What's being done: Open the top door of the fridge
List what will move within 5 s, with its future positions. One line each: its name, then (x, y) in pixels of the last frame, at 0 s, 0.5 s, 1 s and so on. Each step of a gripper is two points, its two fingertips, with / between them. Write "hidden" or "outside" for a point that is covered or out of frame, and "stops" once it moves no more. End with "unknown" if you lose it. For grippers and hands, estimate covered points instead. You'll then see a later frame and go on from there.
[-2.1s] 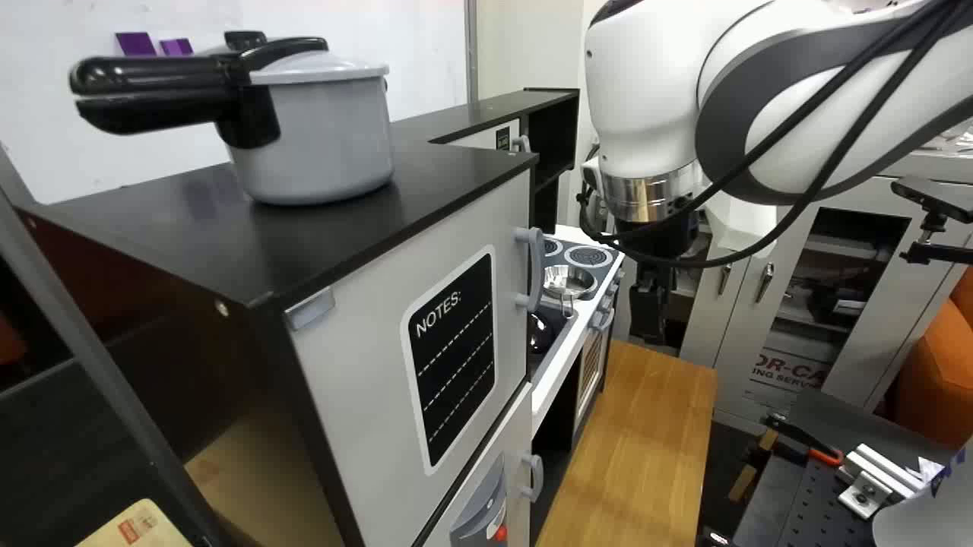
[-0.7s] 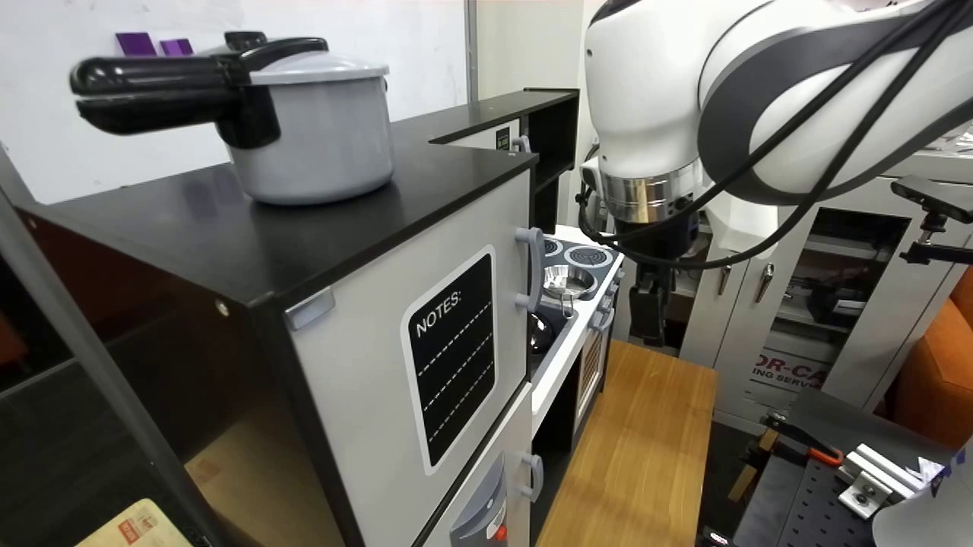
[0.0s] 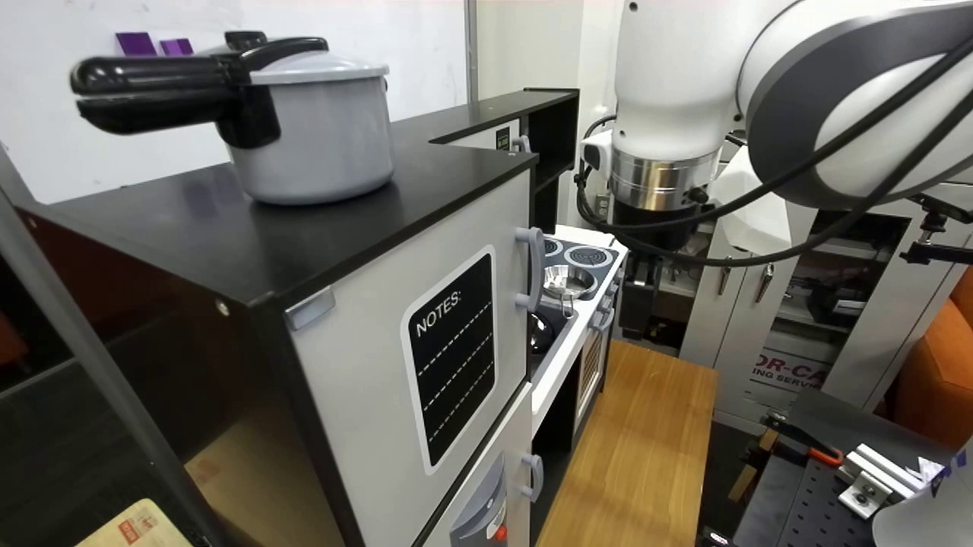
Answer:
gripper: (640, 282)/(632, 333) (651, 267)/(647, 319) (661, 264)/(662, 315) (641, 257)/(639, 309) (618, 253)/(611, 305) (589, 235)/(579, 290) (582, 246)/(573, 304) (581, 248)/(571, 305) (583, 249)/(562, 296) (572, 237)/(549, 282) (563, 245)/(541, 291)

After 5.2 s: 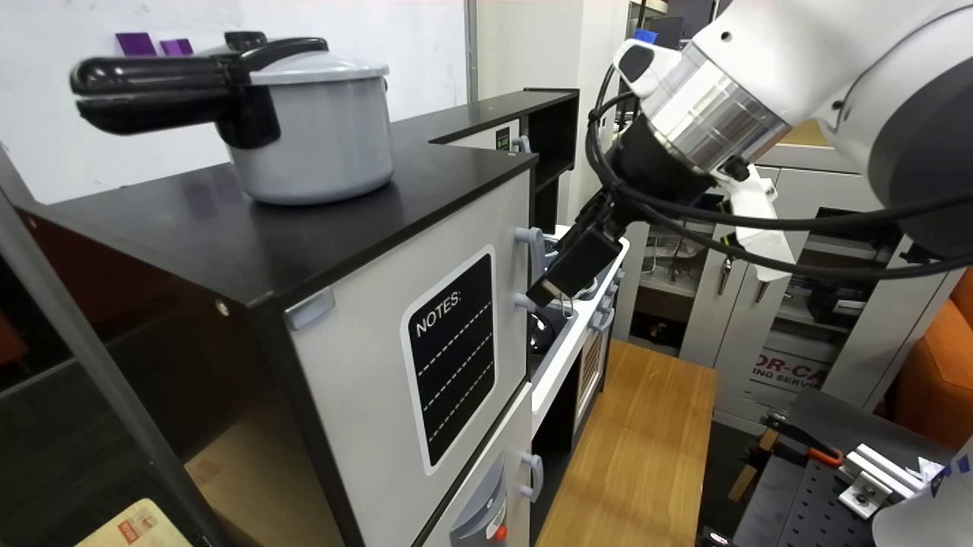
gray fridge door with notes chalkboard: (424, 363) (424, 363) (424, 363) (424, 363) (424, 363) (424, 363) (424, 363) (429, 365) (439, 370) (454, 378) (478, 389)
gripper: (558, 252)/(536, 298) (555, 267)/(536, 314) (553, 273)/(537, 324) (541, 262)/(526, 313) (536, 270)/(521, 321) (530, 285)/(523, 309) (527, 292)/(523, 304) (536, 295)/(532, 307) (562, 307)/(558, 319) (591, 321)/(586, 334) (635, 352)/(631, 369)

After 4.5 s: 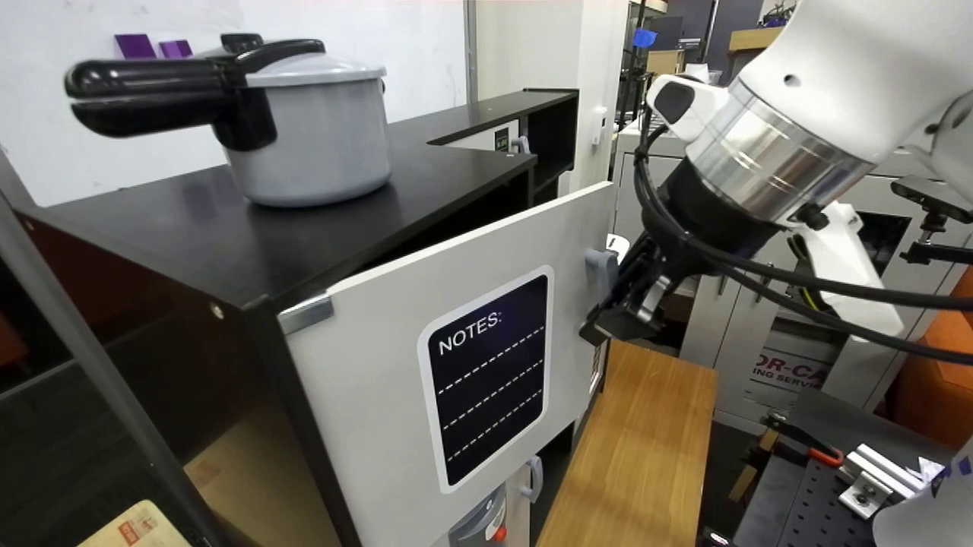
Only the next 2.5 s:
gray fridge door with notes chalkboard: (455, 378) (480, 390) (490, 398) (492, 399) (489, 397) (485, 394)
gripper: (593, 322)/(589, 336) (638, 354)/(634, 371) (661, 372)/(659, 394) (671, 317)/(674, 387) (717, 265)/(731, 344) (771, 210)/(772, 262)

